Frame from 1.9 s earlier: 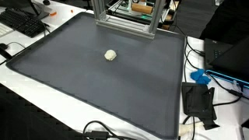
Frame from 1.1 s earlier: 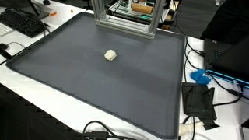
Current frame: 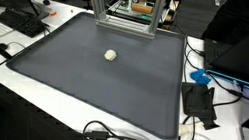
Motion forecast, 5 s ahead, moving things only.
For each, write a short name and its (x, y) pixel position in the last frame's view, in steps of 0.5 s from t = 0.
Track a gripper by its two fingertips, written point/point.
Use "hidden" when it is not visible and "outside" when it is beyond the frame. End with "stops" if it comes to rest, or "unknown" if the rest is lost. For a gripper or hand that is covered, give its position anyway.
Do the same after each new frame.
wooden dough roller: (142, 7) (142, 7) (142, 7) (142, 7) (142, 7) (142, 7) (142, 7) (142, 7) (142, 6) (140, 3) (138, 3)

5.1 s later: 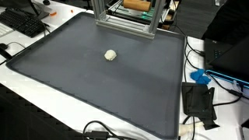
wooden dough roller: (137, 3) (137, 5) (135, 12) (128, 27) (117, 39) (111, 47) (110, 49) (113, 49) (116, 49) (116, 49) (111, 50)
black robot gripper: outside outside outside outside (111, 13)/(126, 18) (106, 23)/(117, 29) (107, 28)/(117, 34) (110, 27)/(120, 34) (112, 28)/(122, 35) (112, 28)/(121, 35) (108, 30)/(116, 36)

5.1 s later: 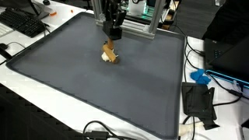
wooden dough roller: (110, 51) (104, 53) (105, 53) (110, 52) (116, 50) (119, 49) (118, 47) (115, 46) (115, 48) (115, 50) (115, 53)
black robot gripper: (107, 30)/(115, 37) (102, 31)/(110, 38) (102, 31)/(111, 38) (106, 30)/(116, 37) (111, 29)/(121, 36) (114, 29)/(125, 35) (111, 28)/(125, 33) (107, 28)/(123, 29) (107, 30)/(122, 30) (106, 32)/(122, 32) (106, 35)/(122, 33)

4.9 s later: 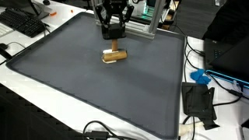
wooden dough roller: (115, 52) (116, 55) (115, 51) (113, 47) (112, 44) (112, 42) (113, 42) (115, 44) (117, 49) stops
black robot gripper: (106, 34)/(122, 33) (107, 36)/(123, 35) (105, 33)/(121, 32) (104, 30)/(120, 28) (103, 27)/(118, 25) (103, 27)/(118, 25) (104, 27)/(119, 25) (106, 29)/(122, 27) (109, 32)/(125, 30) stops

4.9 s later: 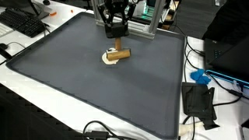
wooden dough roller: (118, 51) (117, 48) (117, 45) (119, 42) (122, 36) (127, 21) (133, 11) (138, 7) (139, 6) stops
black robot gripper: (109, 33)/(125, 31) (108, 30)/(124, 29) (107, 28)/(123, 26) (110, 24)/(126, 23) (113, 16)/(129, 16) (117, 0)/(133, 0) outside outside outside outside outside

